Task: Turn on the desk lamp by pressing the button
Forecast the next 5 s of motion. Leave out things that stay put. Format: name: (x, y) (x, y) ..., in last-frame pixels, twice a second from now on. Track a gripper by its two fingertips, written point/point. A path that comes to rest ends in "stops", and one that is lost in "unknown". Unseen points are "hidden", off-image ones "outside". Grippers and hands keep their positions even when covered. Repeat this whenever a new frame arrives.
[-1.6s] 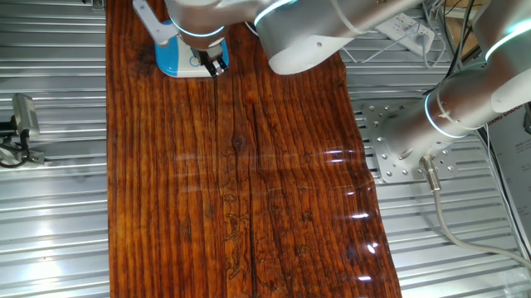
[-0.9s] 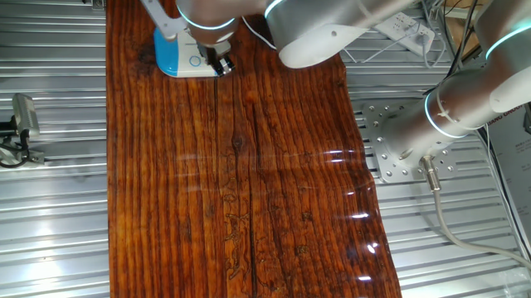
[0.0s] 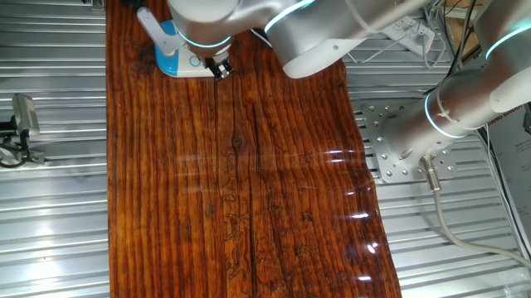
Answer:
gripper: (208, 63)/(208, 63) (209, 62)/(209, 62) (209, 62)/(209, 62) (212, 63)/(212, 63) (214, 64)/(214, 64) (205, 62)/(205, 62) (200, 61)/(200, 61) stops

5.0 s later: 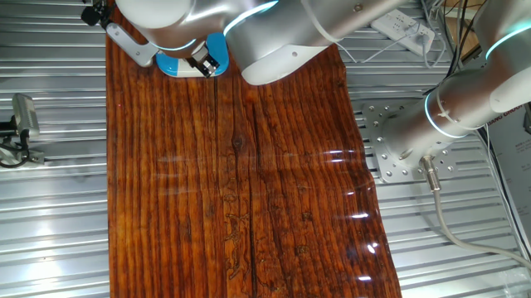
gripper: (196, 61)/(196, 61) (197, 61)/(197, 61) (198, 61)/(198, 61) (199, 62)/(199, 62) (203, 65)/(203, 65) (205, 64)/(205, 64) (197, 60)/(197, 60) (202, 64)/(202, 64) (198, 63)/(198, 63) (190, 67)/(190, 67) (174, 73)/(174, 73)

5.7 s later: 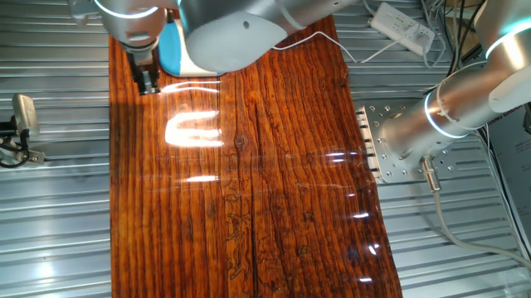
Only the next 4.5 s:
gripper: (146, 86)/(146, 86) (133, 94)/(133, 94) (127, 98)/(127, 98) (132, 95)/(132, 95) (170, 82)/(170, 82) (183, 75)/(183, 75) stops

